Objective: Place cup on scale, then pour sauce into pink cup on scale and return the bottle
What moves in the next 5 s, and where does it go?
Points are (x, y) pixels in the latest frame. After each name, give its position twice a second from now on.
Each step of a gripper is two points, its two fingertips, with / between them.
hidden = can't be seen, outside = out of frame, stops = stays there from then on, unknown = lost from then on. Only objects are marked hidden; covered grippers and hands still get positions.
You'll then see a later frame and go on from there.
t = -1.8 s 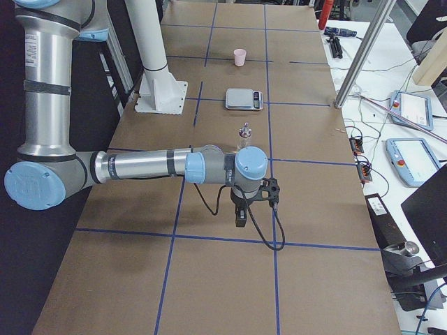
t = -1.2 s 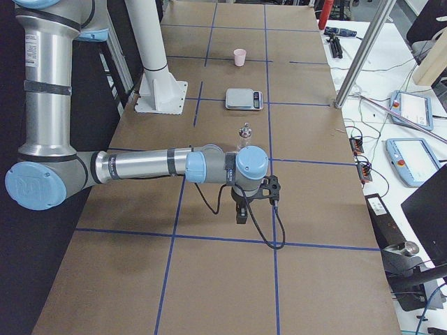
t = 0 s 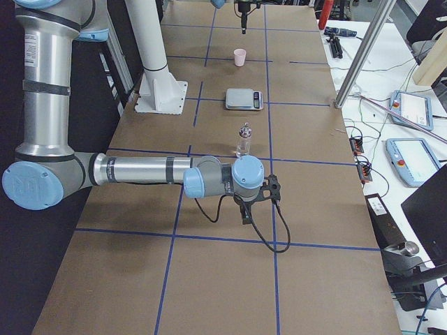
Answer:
pink cup: (240, 57) (240, 57) (240, 57) (240, 57) (240, 62) (240, 67) (241, 76) (242, 85) (243, 90) stops
robot's left gripper: (245, 32)/(244, 36) (241, 43)/(241, 49) (242, 49)/(241, 54) (240, 54)/(240, 55) (241, 53)/(241, 54) (240, 65)/(240, 65) (240, 80)/(240, 80) (241, 85)/(241, 85) (242, 86)/(243, 86) (241, 81)/(242, 85) (243, 72)/(244, 75)
robot's right gripper: (242, 193)/(245, 217) (242, 193)/(245, 216) (241, 192)/(244, 216) (241, 192)/(244, 216) (242, 192)/(245, 215) (243, 190)/(247, 214) (243, 189)/(248, 212) (242, 189)/(248, 212) (243, 188)/(248, 211) (243, 178)/(249, 200) (235, 158)/(243, 178)

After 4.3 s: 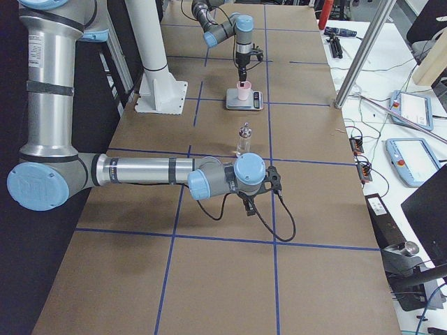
robot's left gripper: (242, 84)/(242, 87) (240, 76)/(241, 79) (245, 70)/(246, 73) (252, 65)/(253, 68) (256, 59)/(256, 63) (256, 57)/(256, 61) (257, 56)/(257, 60) stops
robot's right gripper: (243, 185)/(248, 208) (242, 166)/(248, 187) (230, 147)/(237, 165) (221, 131)/(225, 148) (224, 134)/(226, 150) (231, 134)/(232, 149) (236, 134)/(236, 147) (240, 139)/(239, 152) (242, 142)/(241, 155) stops

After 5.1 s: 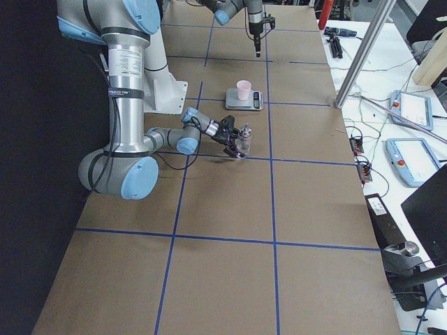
clear glass sauce bottle with metal spout: (244, 142) (244, 143) (245, 143) (246, 130) (247, 117) (245, 109) (244, 101) (244, 98) (245, 98) stops
robot's left gripper: (258, 54)/(259, 58) (258, 53)/(258, 57) (258, 53)/(258, 57) (258, 53)/(258, 57) (257, 52)/(258, 55) (258, 50)/(259, 54) (258, 46)/(257, 50) (259, 39)/(258, 43) stops
robot's right gripper: (246, 142)/(244, 156) (248, 144)/(247, 158) (249, 146)/(249, 156) (250, 136)/(251, 144) (252, 119)/(254, 123) (252, 108)/(254, 110) (248, 106)/(251, 106) (245, 109)/(249, 106) (246, 109)/(251, 102) (249, 107)/(254, 98) (251, 104)/(257, 94)

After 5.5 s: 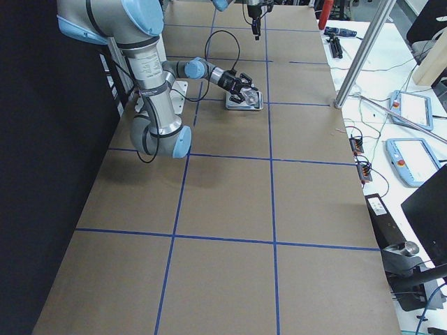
clear glass sauce bottle with metal spout: (249, 95) (250, 92) (251, 90) (252, 87) (251, 88) (249, 92) (247, 98) (245, 105) (244, 112) (243, 122) (241, 133)
robot's right gripper: (252, 103)/(258, 92) (253, 101)/(259, 89) (255, 98)/(261, 87) (255, 96)/(261, 84) (255, 96)/(261, 84) (252, 101)/(257, 93) (249, 101)/(252, 99) (249, 100)/(249, 106) (249, 116)/(248, 125) (249, 126)/(247, 136) (248, 136)/(245, 146)

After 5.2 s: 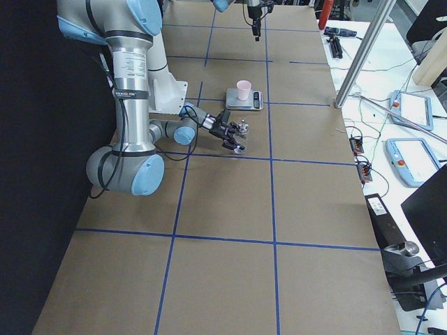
robot's left gripper: (260, 37)/(258, 42) (259, 37)/(258, 42) (260, 37)/(258, 42) (260, 37)/(258, 42) (260, 38)/(258, 42) (260, 38)/(258, 42) (259, 38)/(257, 42) (260, 36)/(258, 41) (269, 27)/(266, 32) (279, 9)/(277, 13) outside
robot's right gripper: (247, 139)/(245, 149) (247, 142)/(244, 151) (246, 140)/(242, 153) (242, 137)/(238, 151) (230, 138)/(228, 152) (221, 141)/(219, 154) (214, 151)/(214, 165) (217, 165)/(220, 179) (230, 180)/(236, 197) (248, 202)/(256, 222) (252, 199)/(259, 222)

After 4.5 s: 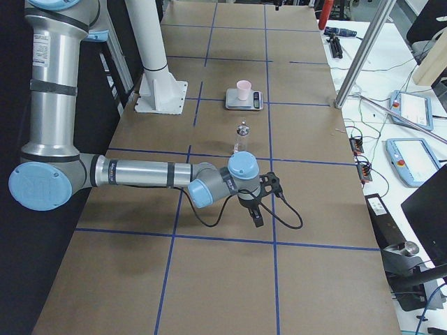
robot's left gripper: (279, 8)/(277, 12) outside outside outside outside outside stops
robot's right gripper: (249, 202)/(257, 222) (252, 199)/(259, 222) (254, 195)/(261, 218) (254, 200)/(262, 224) (249, 208)/(255, 232) stops

